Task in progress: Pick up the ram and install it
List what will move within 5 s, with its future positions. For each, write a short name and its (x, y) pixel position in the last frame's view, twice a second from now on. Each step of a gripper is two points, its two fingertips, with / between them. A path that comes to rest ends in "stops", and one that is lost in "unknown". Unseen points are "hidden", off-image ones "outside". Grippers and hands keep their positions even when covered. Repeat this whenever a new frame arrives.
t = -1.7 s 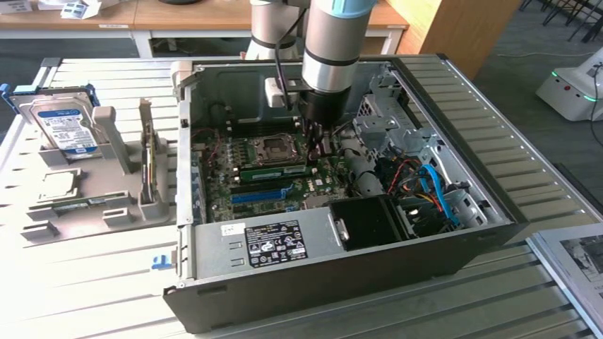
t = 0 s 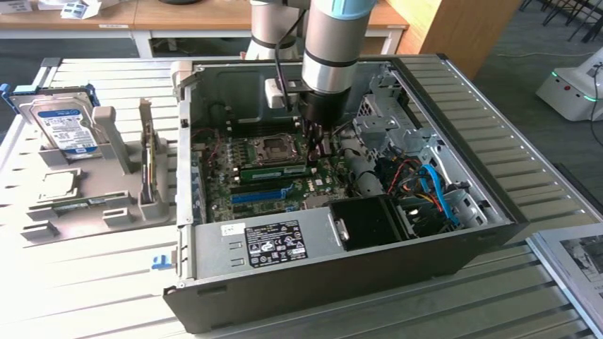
black robot gripper: (312, 168)/(311, 164) (312, 168)/(311, 164) (312, 168)/(311, 164) (312, 168)/(311, 165) (312, 168)/(311, 164) (312, 166)/(311, 162) (313, 163)/(312, 159) (313, 160)/(313, 156) stops

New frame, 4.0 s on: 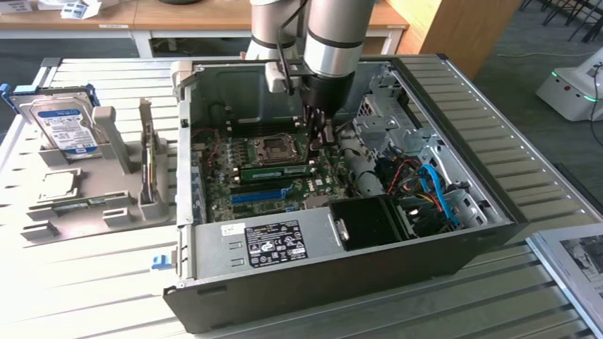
black robot gripper: (314, 156)/(313, 153) (313, 155)/(312, 152) (312, 155)/(311, 152) (308, 156)/(307, 152) (303, 156)/(302, 153) (299, 156)/(298, 153) (298, 157)/(297, 153) (296, 157)/(295, 154) (294, 158)/(293, 154) (291, 158)/(290, 154) (289, 158)/(288, 154)

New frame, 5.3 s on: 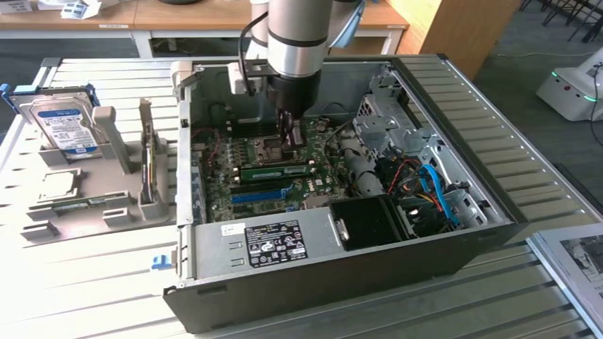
black robot gripper: (287, 158)/(286, 154) (283, 159)/(282, 155) (279, 159)/(278, 155) (276, 159)/(275, 155) (274, 159)/(273, 155) (274, 161)/(273, 157) stops

